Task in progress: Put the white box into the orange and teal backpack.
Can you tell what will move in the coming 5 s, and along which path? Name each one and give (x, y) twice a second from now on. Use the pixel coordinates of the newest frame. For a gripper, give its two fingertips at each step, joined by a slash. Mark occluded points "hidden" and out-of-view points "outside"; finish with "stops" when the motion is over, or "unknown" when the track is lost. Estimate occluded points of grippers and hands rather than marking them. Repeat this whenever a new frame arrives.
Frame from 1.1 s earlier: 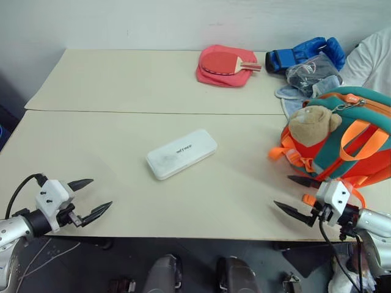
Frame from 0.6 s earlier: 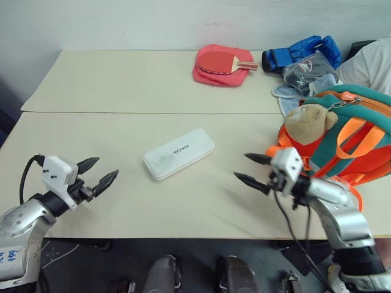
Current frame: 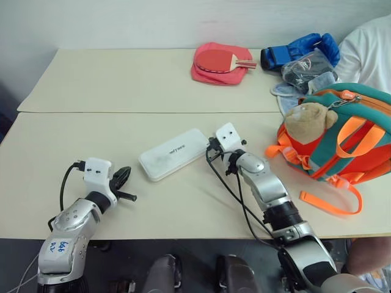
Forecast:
white box: (174, 154) (171, 155) (170, 162) (175, 178) (183, 181) (185, 181) (183, 179) (185, 183) (188, 175) (190, 166) (175, 148)
orange and teal backpack: (343, 134) (339, 132) (339, 132) (339, 132) (344, 135) (346, 136) (346, 136) (346, 136) (345, 135) (345, 134) (321, 132)
tan plush keychain: (308, 122) (302, 120) (305, 121) (305, 121) (310, 123) (312, 123) (312, 123) (312, 123) (311, 121) (310, 120) (283, 117)
left gripper: (128, 167)/(131, 168) (133, 170)/(136, 172) (131, 164)/(133, 166) (137, 170)/(139, 173) (144, 169)/(140, 175) (152, 168)/(144, 177) (166, 173)/(158, 180) (175, 182)/(168, 186) (177, 177)/(170, 179) (178, 172)/(172, 171) (165, 157)/(159, 153)
right gripper: (210, 138)/(208, 140) (205, 139)/(203, 140) (206, 153)/(205, 156) (216, 181)/(214, 184) (223, 187)/(222, 189) (225, 189)/(224, 191) (224, 187)/(223, 189) (232, 186)/(230, 189) (266, 169)/(261, 174) (300, 153)/(293, 159) (286, 150)/(279, 156)

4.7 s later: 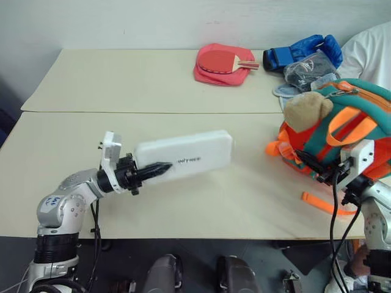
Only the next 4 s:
white box: (183, 157) (169, 142) (155, 127) (160, 121) (210, 125) (255, 126) hidden hidden hidden
orange and teal backpack: (342, 131) (306, 133) (271, 135) (251, 136) (256, 139) (257, 140) (256, 139) (259, 136) (255, 135)
tan plush keychain: (306, 111) (268, 122) (229, 132) (207, 140) (209, 144) (211, 149) (212, 147) (213, 136) (185, 116)
left gripper: (173, 164)/(167, 162) (160, 152)/(154, 148) (147, 139)/(141, 134) (149, 131)/(143, 123) (192, 132)/(189, 121) (209, 137)/(210, 118) (183, 154)/(184, 120) (199, 150)/(196, 126) (174, 122)/(171, 113)
right gripper: (302, 145)/(294, 151) (275, 154)/(268, 160) (248, 162)/(242, 170) (233, 169)/(227, 177) (234, 172)/(228, 181) (236, 172)/(230, 181) (238, 168)/(232, 176) (235, 167)/(229, 175) (234, 167)/(228, 174)

